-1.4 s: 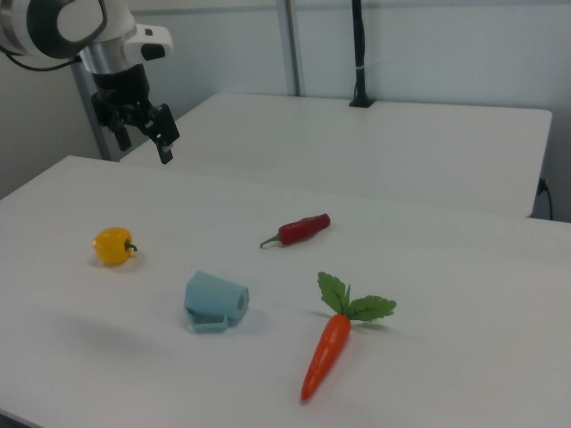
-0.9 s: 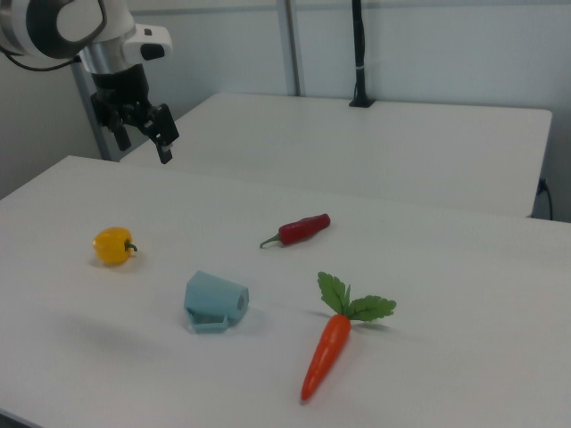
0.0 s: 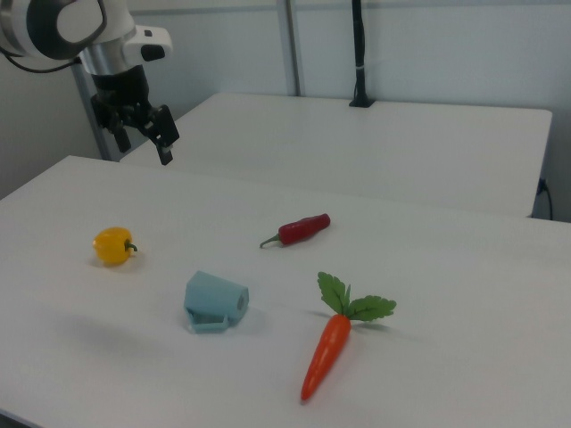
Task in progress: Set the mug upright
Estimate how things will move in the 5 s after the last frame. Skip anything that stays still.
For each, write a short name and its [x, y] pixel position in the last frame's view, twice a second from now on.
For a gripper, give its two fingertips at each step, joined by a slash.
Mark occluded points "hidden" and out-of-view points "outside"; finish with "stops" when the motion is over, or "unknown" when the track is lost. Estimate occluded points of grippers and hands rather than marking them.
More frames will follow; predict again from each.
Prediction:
light blue mug: [215, 301] [215, 301] [215, 301] [215, 301] [216, 302] [219, 302] [211, 298] [192, 287] [172, 276] [178, 273] [200, 276]
gripper: [167, 162]/[129, 151] [159, 185]/[123, 183] [169, 224]/[135, 233] [198, 255]/[169, 271] [219, 276]/[192, 294] [237, 279]/[215, 296] [234, 280]/[227, 284] [218, 270]/[215, 271] [189, 265]/[185, 265] [206, 272]/[202, 272] [227, 270]/[223, 270]

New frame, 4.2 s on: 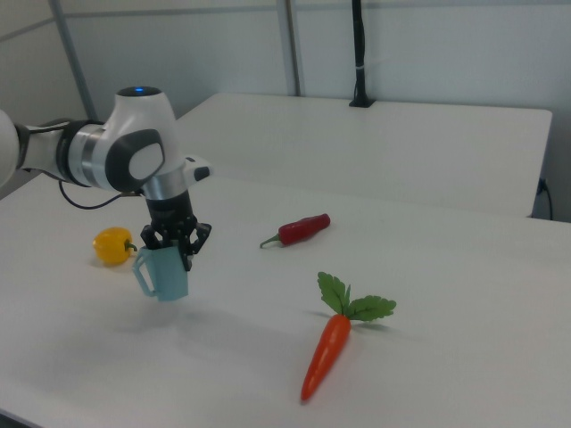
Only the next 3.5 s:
light blue mug: [164, 272] [186, 274] [204, 276] stops
gripper: [189, 269]/[184, 269] [216, 270]/[212, 270] [228, 272]/[224, 272] [231, 275]/[220, 274] [240, 262]/[200, 260] [215, 212]/[171, 206] [163, 163]/[124, 148] [152, 152]/[114, 136]

